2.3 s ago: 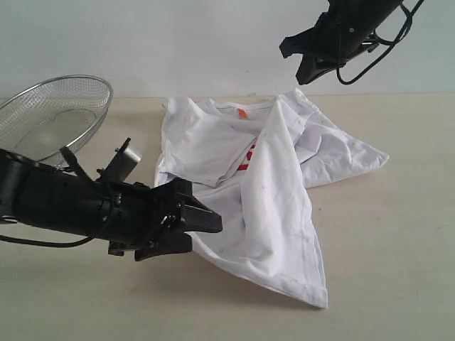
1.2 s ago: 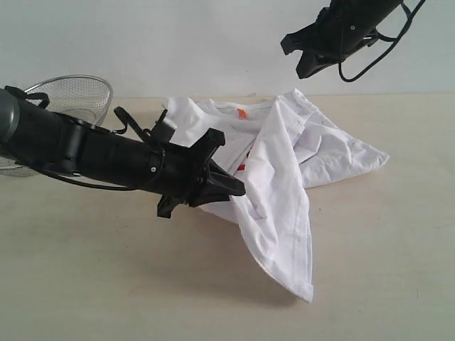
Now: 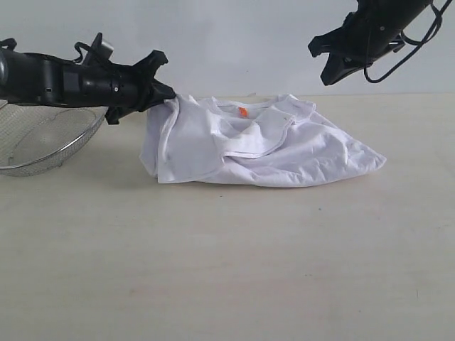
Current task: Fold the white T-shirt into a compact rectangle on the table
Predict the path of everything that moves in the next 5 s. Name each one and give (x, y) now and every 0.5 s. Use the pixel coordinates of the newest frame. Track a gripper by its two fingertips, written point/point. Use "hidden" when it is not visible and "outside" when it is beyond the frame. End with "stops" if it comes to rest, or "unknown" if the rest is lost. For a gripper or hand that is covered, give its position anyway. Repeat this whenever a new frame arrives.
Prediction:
white T-shirt: (255, 144) (250, 143) (245, 141) (240, 139) stops
robot's left gripper: (173, 93)/(174, 91) (161, 103)/(180, 81) (157, 67)/(158, 66) (160, 106)/(171, 101) (144, 88)/(156, 91) (136, 81)/(138, 82) (192, 126)/(194, 127) (219, 155)/(221, 155) (200, 159)/(202, 160) (161, 122)/(163, 123) (158, 133)/(160, 134)
robot's right gripper: (324, 80)/(325, 80) (325, 88)/(325, 88) (324, 90)/(324, 90) (323, 90)/(324, 90) (323, 93)/(324, 93) (322, 98)/(323, 98) (281, 144)/(282, 144) (284, 141)/(284, 141) (285, 144)/(286, 144) (289, 144)/(289, 144) (297, 148)/(297, 148)

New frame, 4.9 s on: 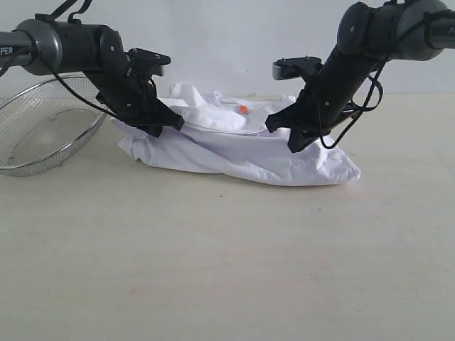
white T-shirt: (238, 138) (238, 138) (236, 141) (234, 145) (234, 148) (233, 149) (233, 149) (225, 185) (232, 245) stops
robot's left gripper: (158, 132)/(160, 133) (155, 152)/(157, 153) (150, 160)/(152, 161) (144, 182)/(146, 182) (154, 162)/(156, 162) (161, 152)/(163, 152) (144, 164)/(146, 165) (122, 210)/(125, 211) (111, 280)/(113, 281) (123, 229)/(125, 230) (130, 250)/(133, 251)
robot's right gripper: (292, 147)/(292, 147) (303, 153)/(304, 152) (304, 178)/(304, 178) (313, 192)/(313, 192) (309, 155)/(310, 155) (303, 151)/(303, 151) (309, 177)/(310, 177) (325, 213)/(325, 213) (363, 267)/(363, 266) (334, 228)/(335, 228) (307, 242)/(307, 242)

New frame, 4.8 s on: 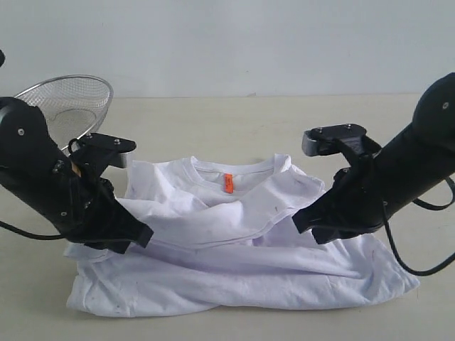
white T-shirt: (232, 245) (233, 245) (233, 244) (231, 241) (232, 238) (233, 236) (233, 236) (233, 236) (236, 233) (246, 228) (272, 224)
robot's left gripper: (124, 245)/(126, 246) (143, 261)/(145, 262) (153, 147)/(155, 148) (141, 170)/(143, 171) (140, 169)/(142, 170) (110, 159)/(113, 159) (131, 198)/(133, 198) (129, 183)/(131, 183) (133, 173)/(135, 173) (139, 176)/(141, 177) (141, 174)/(143, 175)
robot's right gripper: (316, 237)/(317, 237) (296, 225)/(297, 225) (279, 233)/(280, 233) (279, 236)/(280, 236) (254, 173)/(254, 173) (281, 128)/(282, 128) (300, 160)/(320, 153) (287, 183)/(308, 178) (290, 184)/(291, 183) (313, 160)/(314, 160) (335, 161)/(337, 160)

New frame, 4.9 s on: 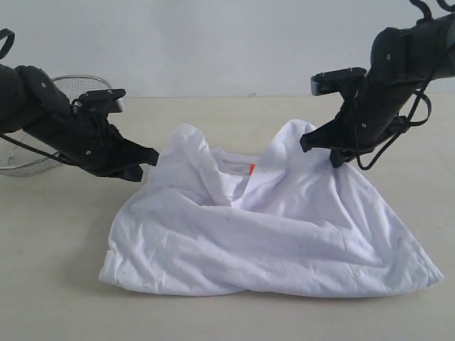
white T-shirt: (272, 224) (270, 225) (267, 227) (267, 227) (274, 225) (274, 226) (265, 225) (259, 224) (258, 223) stops
robot's left gripper: (139, 176)/(141, 176) (163, 175)/(165, 175) (169, 194)/(171, 195) (169, 194)/(171, 194) (169, 194)/(171, 194) (168, 193)/(171, 193) (148, 192)/(150, 192) (158, 184)/(160, 184) (164, 232)/(166, 232) (163, 232)/(165, 232) (163, 212)/(166, 212)
robot's right gripper: (335, 161)/(336, 161) (320, 161)/(350, 153) (315, 162)/(343, 155) (318, 165)/(319, 164) (349, 152)/(349, 152) (375, 145)/(375, 145) (335, 158)/(335, 158) (254, 184)/(255, 184) (244, 201)/(245, 201) (248, 127)/(249, 127) (257, 110)/(257, 109)

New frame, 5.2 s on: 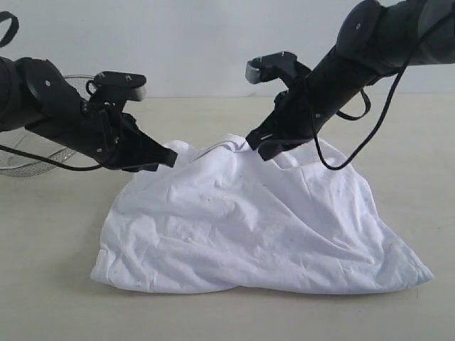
white T-shirt: (257, 221) (257, 221) (257, 221) (257, 221) (257, 221) (257, 221) (257, 221) (250, 217) (246, 214) (246, 214) (250, 217)
wire mesh basket: (48, 125) (48, 125) (48, 125) (48, 124) (48, 124) (51, 120) (57, 132) (50, 141) (48, 139) (46, 137) (43, 136)
robot's left gripper: (157, 169)/(159, 169) (148, 138)/(150, 138) (136, 161)/(137, 161) (141, 149)/(142, 150) (127, 142)/(146, 138) (145, 164)/(164, 160) (157, 162)/(159, 161) (149, 147)/(151, 147) (137, 141)/(139, 140) (129, 128)/(140, 127) (150, 129)/(152, 129)
robot's right gripper: (261, 149)/(262, 149) (251, 212)/(252, 212) (251, 213)/(252, 213) (252, 214)/(252, 214) (255, 215)/(255, 215) (255, 215)/(255, 215) (255, 215)/(255, 215) (255, 215)/(256, 215) (261, 216)/(261, 216) stops

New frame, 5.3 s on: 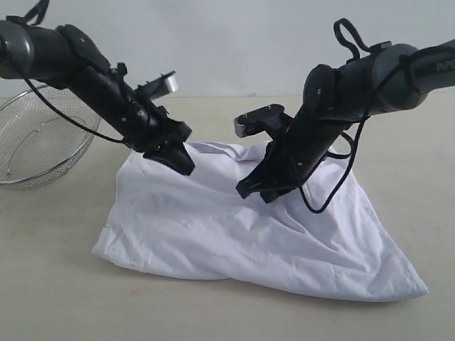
white T-shirt: (253, 220) (253, 220) (254, 218) (256, 214) (256, 213) (256, 213) (250, 212) (239, 211) (270, 210) (302, 206) (315, 201)
robot's left gripper: (191, 172)/(193, 172) (188, 212)/(190, 212) (189, 211)/(190, 211) (189, 211)/(191, 211) (187, 199)/(189, 199) (185, 197)/(187, 197) (185, 197)/(187, 197) (185, 197)/(187, 197) (185, 198)/(187, 198) (218, 207)/(220, 208) (228, 218)/(230, 218)
robot's right gripper: (264, 197)/(264, 197) (244, 161)/(244, 161) (237, 161)/(237, 161) (302, 103)/(303, 103) (392, 95)/(393, 94) (372, 188)/(376, 189) (360, 197)/(383, 209) (279, 205)/(301, 217) (304, 217)/(306, 217) (379, 204)/(382, 205) (329, 159)/(331, 159)

